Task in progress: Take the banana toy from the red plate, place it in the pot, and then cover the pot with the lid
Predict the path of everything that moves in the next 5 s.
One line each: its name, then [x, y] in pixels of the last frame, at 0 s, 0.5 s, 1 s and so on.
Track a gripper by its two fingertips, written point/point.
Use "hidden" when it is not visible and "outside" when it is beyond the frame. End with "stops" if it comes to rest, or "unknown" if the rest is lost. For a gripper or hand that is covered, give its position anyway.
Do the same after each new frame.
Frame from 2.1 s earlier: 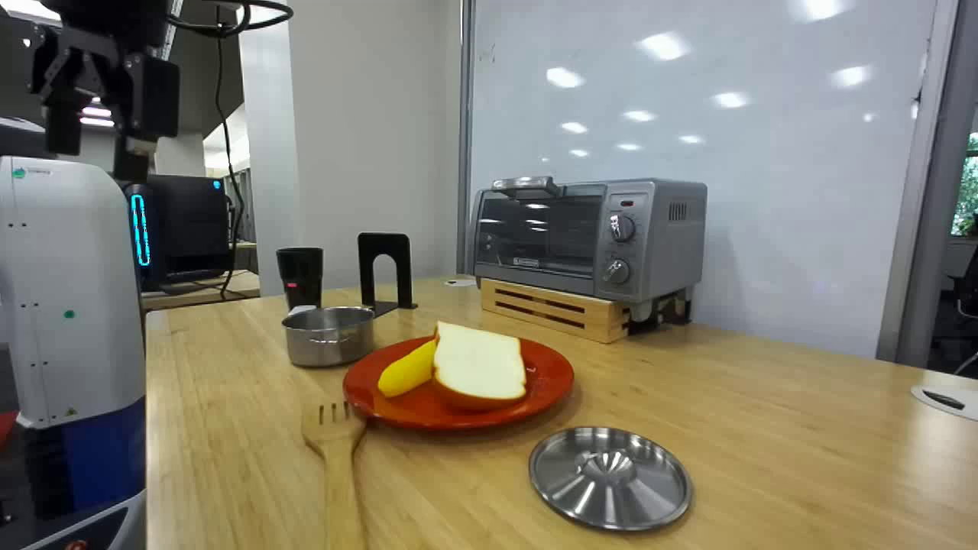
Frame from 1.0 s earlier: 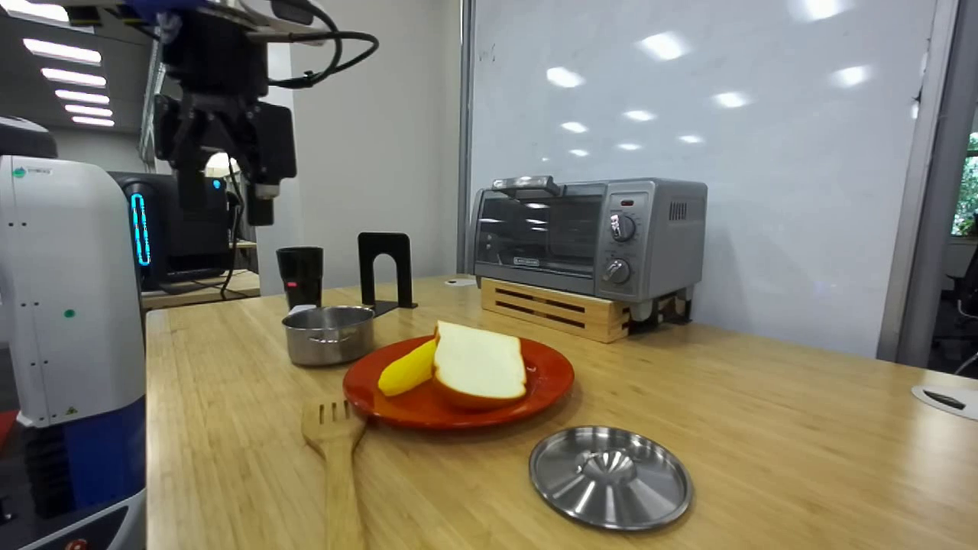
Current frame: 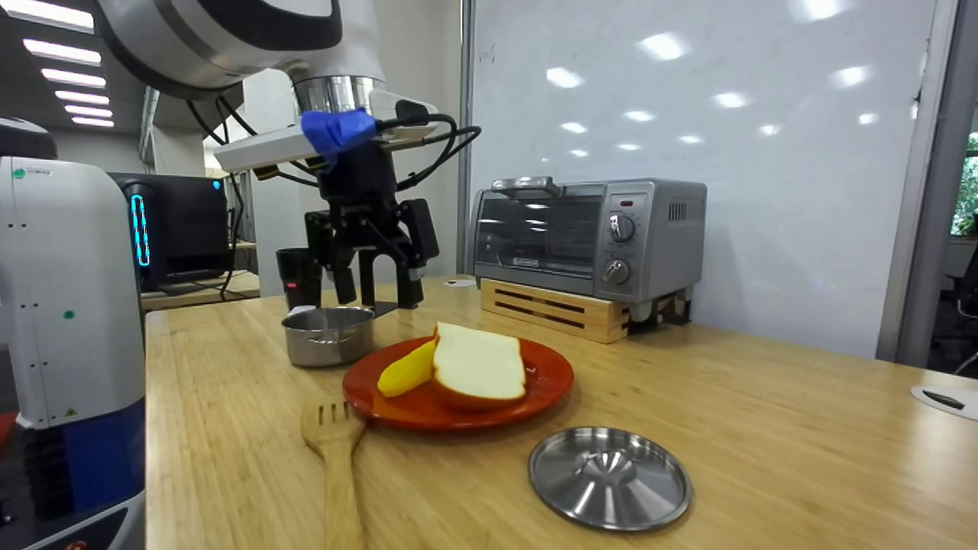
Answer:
yellow banana toy: [413, 367] [413, 367] [413, 367] [413, 367] [413, 367] [413, 367] [413, 367] [413, 367] [413, 367] [422, 368] [435, 369]
red plate: [458, 382] [458, 382] [458, 382] [458, 382] [458, 382] [458, 382] [458, 382] [458, 382] [458, 382] [468, 383] [481, 385]
slice of white bread: [478, 365] [478, 365] [478, 365] [478, 365] [478, 365] [478, 365] [478, 365] [478, 365] [478, 366] [492, 366] [511, 365]
gripper: [412, 302]/[350, 301] [409, 305]/[349, 302] [411, 315]/[350, 309] [422, 346]/[359, 339] [431, 362]/[370, 355] [432, 336]/[375, 338] [409, 327]/[356, 326] [410, 341]/[353, 334] [420, 361]/[356, 349] [425, 369]/[355, 358] [451, 372]/[378, 364]

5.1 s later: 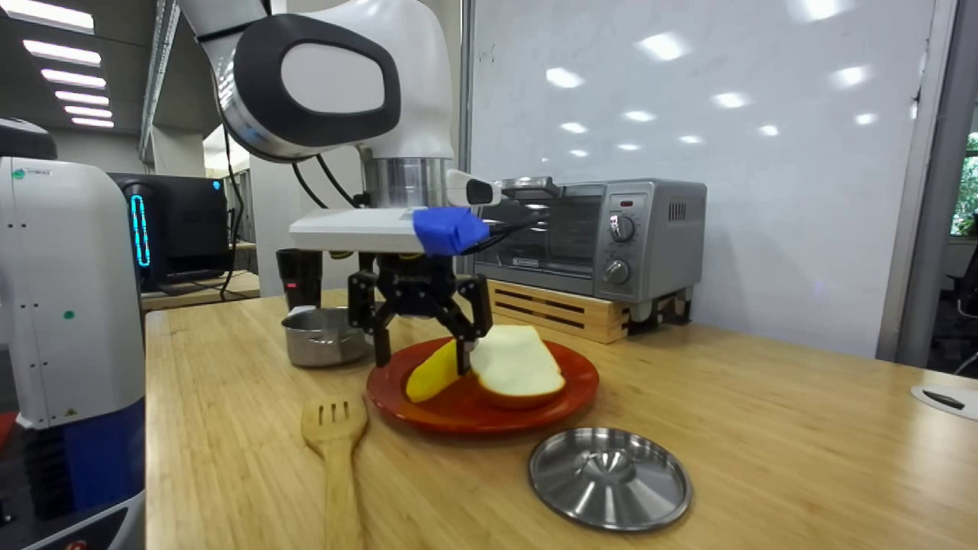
yellow banana toy: [437, 370] [452, 372] [465, 374] [464, 374] [464, 374] [463, 368] [446, 337] [423, 298] [373, 245] [328, 261] [300, 264]
red plate: [483, 385] [498, 387] [510, 388] [510, 388] [510, 386] [522, 376] [526, 379] stops
slice of white bread: [513, 365] [522, 365] [531, 365] [534, 361] [538, 356] [543, 351] [541, 363] [536, 377] stops
gripper: [458, 371]/[385, 364] [502, 357]/[427, 357] [499, 356]/[426, 358] [492, 379]/[421, 378] [488, 379]/[421, 379] [470, 382]/[437, 382] [471, 376]/[440, 376] [426, 314]/[395, 317] [381, 256]/[352, 261] [334, 276]/[304, 279] [296, 282]/[263, 280]

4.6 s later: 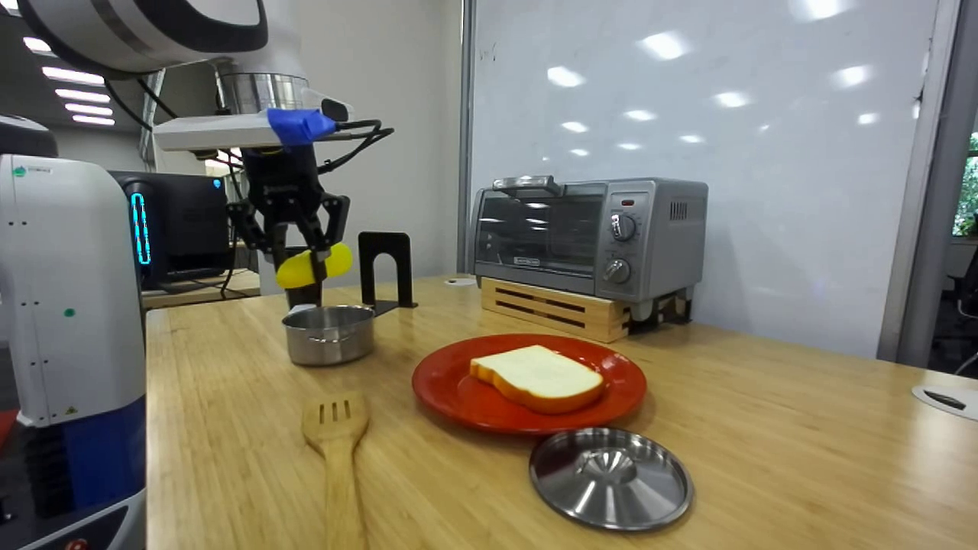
yellow banana toy: [313, 266] [296, 263] [306, 261] [317, 259] [321, 269] [323, 284] [325, 296] [337, 304] [345, 310] stops
gripper: [320, 280]/[289, 282] [296, 276]/[263, 274] [310, 245]/[276, 241] [323, 257]/[288, 251] [326, 271]/[292, 265] [329, 286]/[295, 280] [333, 297]/[299, 292] [346, 304]/[312, 301] [359, 312]/[327, 310] [351, 317]/[319, 315] [354, 317]/[322, 317]

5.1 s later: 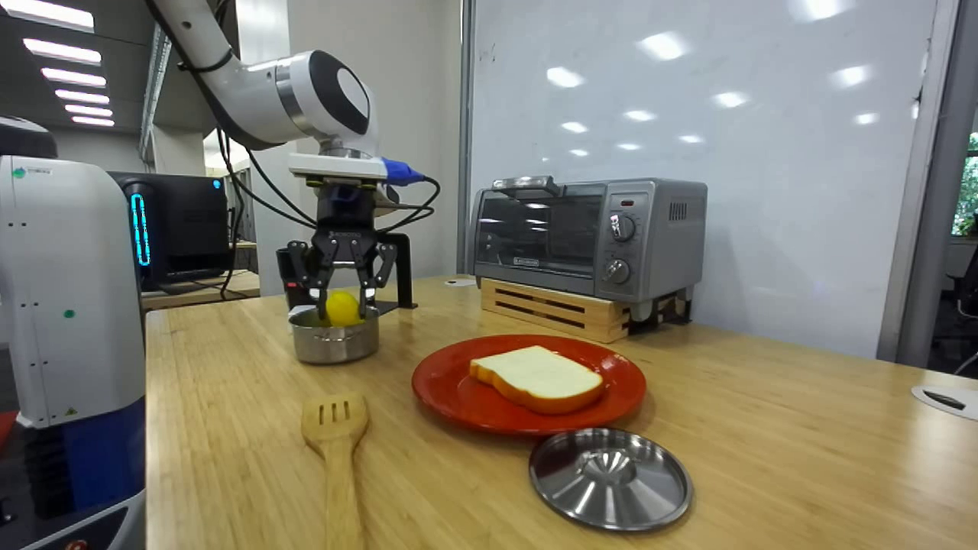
gripper: [360, 317]/[324, 317] [383, 309]/[316, 312] [386, 286]/[317, 291] [395, 229]/[319, 235] [467, 205]/[373, 210] [481, 201]/[384, 206] [497, 211]/[397, 216] [599, 254]/[489, 259] [637, 314]/[536, 302] [641, 335]/[547, 312] [639, 335]/[546, 312]

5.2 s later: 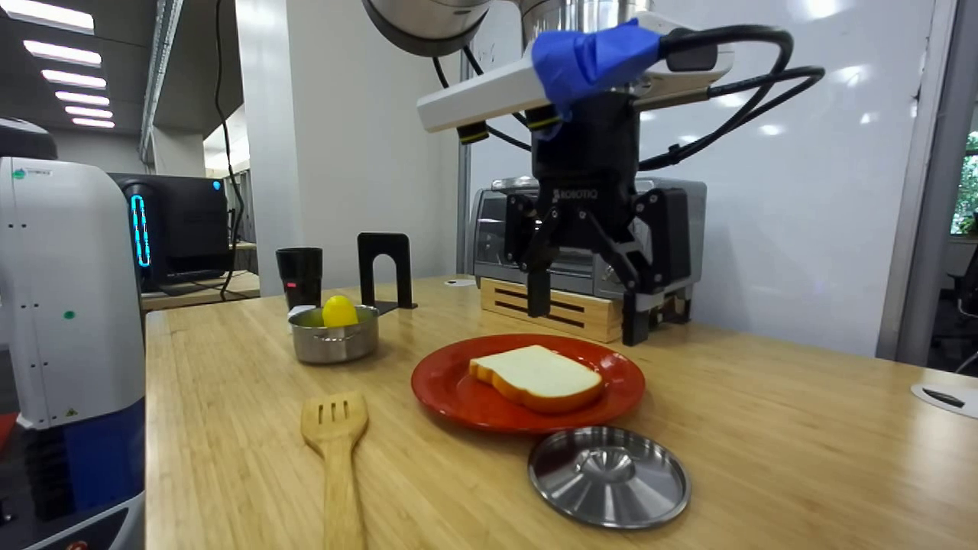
round steel lid: [610, 478] [610, 478] [610, 478] [610, 478] [610, 478] [610, 478] [610, 478] [610, 478] [610, 478] [611, 479] [631, 493]
gripper: [630, 342]/[541, 317] [629, 368]/[548, 334] [656, 400]/[573, 354] [699, 455]/[606, 399] [718, 463]/[624, 413] [698, 465]/[613, 417] [690, 473]/[606, 422] [684, 487]/[600, 432] [674, 498]/[591, 440] [649, 507]/[597, 466] [630, 489]/[617, 479]

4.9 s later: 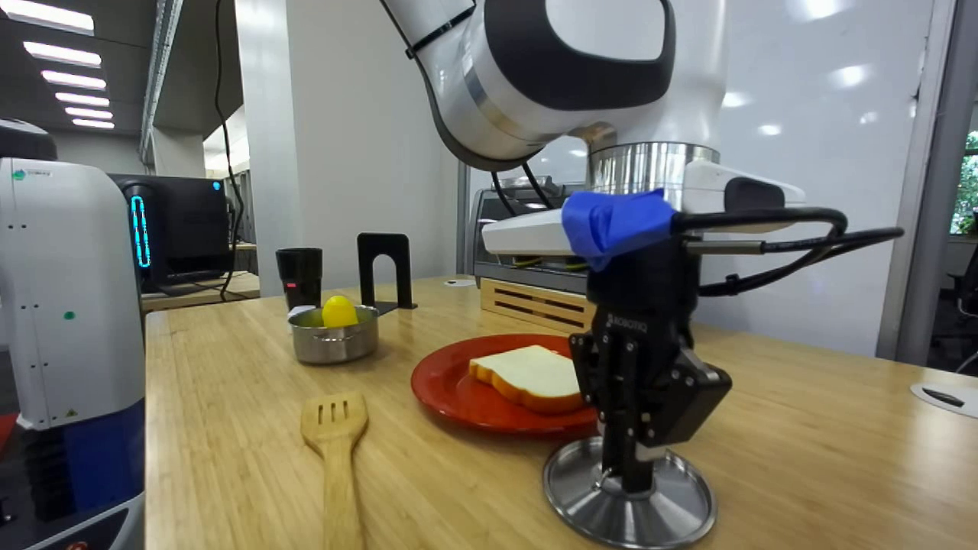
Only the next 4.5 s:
round steel lid: [630, 492] [637, 503] [597, 495] [519, 407] [480, 308] [473, 290] [470, 285] [466, 278] [449, 259] [432, 240]
gripper: [634, 491]/[614, 476] [627, 491]/[623, 488] [596, 487]/[591, 485] [518, 394]/[513, 394] [482, 293]/[478, 294] [462, 274]/[459, 275] [465, 278]/[462, 279] [471, 272]/[468, 272] [492, 229]/[489, 229] [447, 230]/[444, 230]

